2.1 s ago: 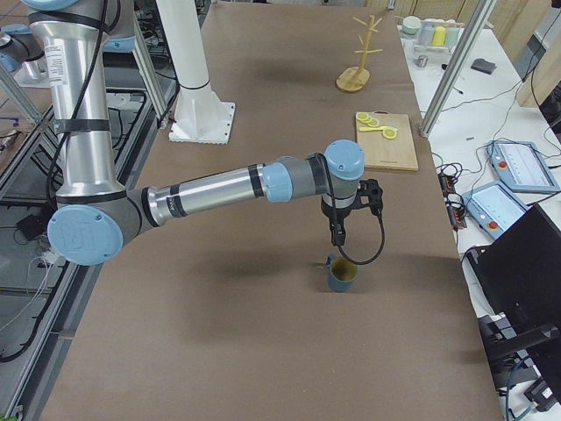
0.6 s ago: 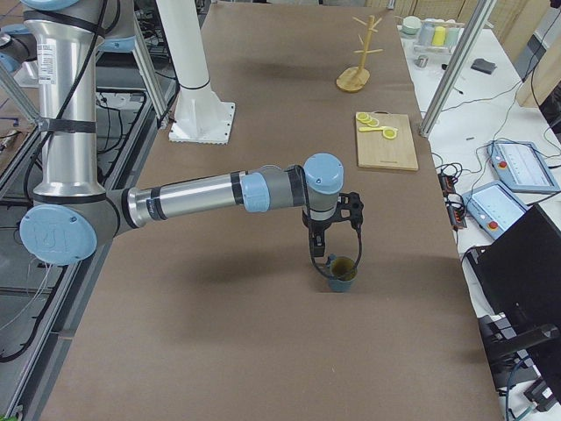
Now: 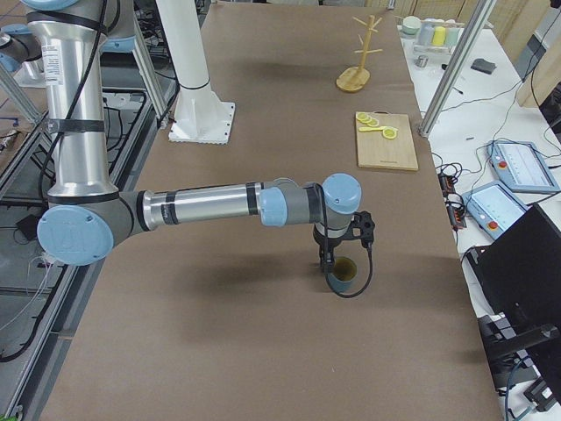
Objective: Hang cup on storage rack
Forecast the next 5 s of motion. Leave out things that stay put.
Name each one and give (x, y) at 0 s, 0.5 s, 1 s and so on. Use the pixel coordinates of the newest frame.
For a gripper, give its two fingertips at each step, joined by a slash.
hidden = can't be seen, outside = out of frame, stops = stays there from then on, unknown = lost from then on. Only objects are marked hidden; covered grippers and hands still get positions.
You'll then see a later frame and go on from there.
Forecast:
dark teal cup: (341, 274) (341, 274) (341, 274) (341, 274) (345, 266) (350, 257) (339, 212) (326, 165) (314, 119) stops
robot's right gripper: (321, 237)/(322, 266) (339, 261)/(344, 291) (339, 274)/(343, 303) (337, 276)/(341, 304) (339, 287)/(340, 297) (352, 270)/(352, 271) (349, 210)/(349, 211) (329, 149)/(329, 150) (312, 119)/(312, 120) (309, 120)/(308, 123) (318, 103)/(315, 117)

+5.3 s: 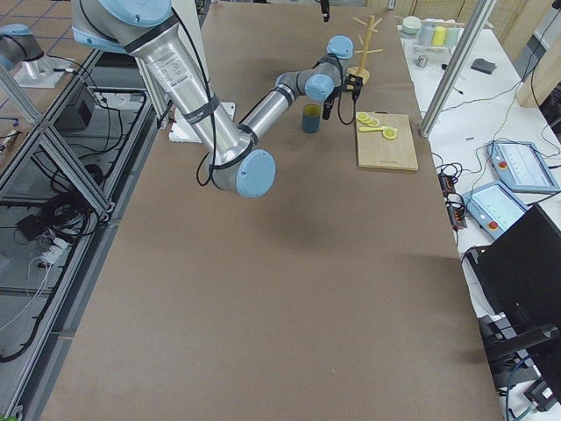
dark teal cup: (311, 118) (311, 118) (311, 118) (311, 118) (311, 118) (311, 118) (311, 118) (311, 118) (312, 117) (319, 110) (336, 87)
robot's left gripper: (324, 16)/(323, 19) (322, 41)/(318, 44) (319, 72)/(311, 75) (317, 89)/(305, 91) (314, 96)/(298, 97) (316, 99)/(301, 101) (313, 103)/(299, 105) (309, 108)/(298, 110) (307, 111)/(303, 112) (308, 108)/(305, 109) (329, 85)/(327, 85)
robot's right gripper: (330, 102)/(326, 120) (343, 127)/(341, 148) (349, 140)/(346, 161) (351, 146)/(348, 168) stops

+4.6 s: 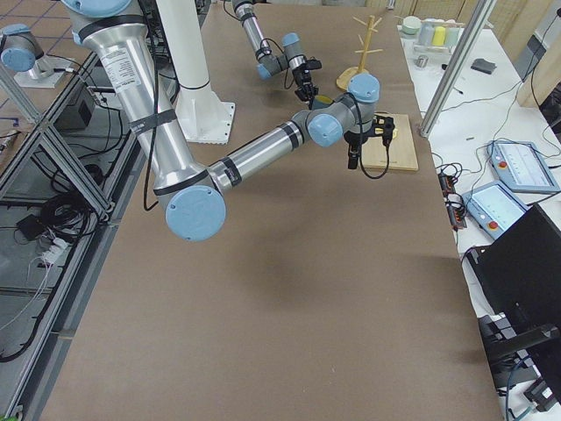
dark teal cup: (321, 108) (341, 80) (359, 55) (369, 42) (370, 39) (371, 37) (371, 36) (369, 37) (371, 36) (377, 33) (378, 33)
robot's left gripper: (312, 105)/(309, 105) (333, 77)/(332, 77) (342, 57)/(343, 55) (354, 42)/(356, 38) (357, 36)/(359, 31) (357, 36)/(360, 32) (358, 35)/(360, 30) (354, 37)/(356, 33) (356, 36)/(358, 31) (363, 33)/(365, 29) (367, 32)/(369, 28)

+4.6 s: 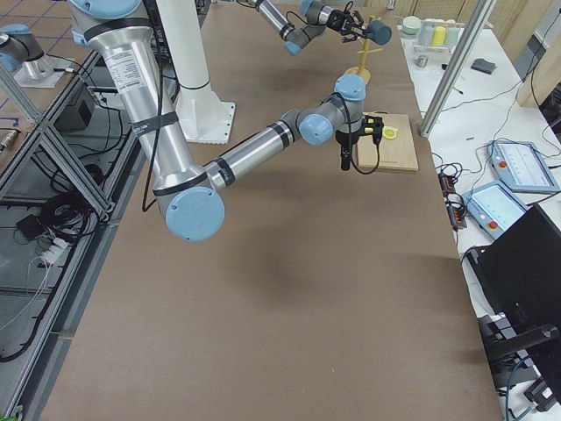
robot's left gripper: (365, 33)/(367, 28) (368, 31)/(370, 27) (367, 31)/(369, 27) (363, 33)/(365, 29) (362, 33)/(364, 29) (359, 38)/(365, 25) (348, 36)/(357, 16) (330, 33)/(336, 17) (322, 27)/(323, 20) (326, 16)/(324, 18) (326, 10)/(323, 19)
robot's right gripper: (347, 148)/(346, 169) (346, 149)/(345, 169) (346, 149)/(344, 169) (345, 148)/(344, 169) (345, 148)/(344, 168) (344, 147)/(343, 168) (344, 147)/(343, 167) (344, 148)/(343, 168) (348, 151)/(347, 172) (355, 160)/(354, 181) (353, 188)/(356, 210)

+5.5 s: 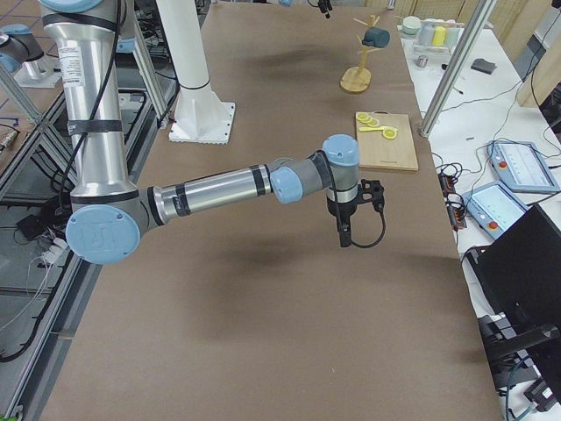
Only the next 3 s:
robot's left gripper: (327, 7)/(325, 14) (324, 7)/(323, 13) (318, 10)/(316, 16) (311, 10)/(309, 16) stops
robot's right gripper: (342, 221)/(345, 245) (338, 239)/(341, 265) (334, 253)/(337, 280) (329, 266)/(333, 294) (326, 263)/(329, 292) stops

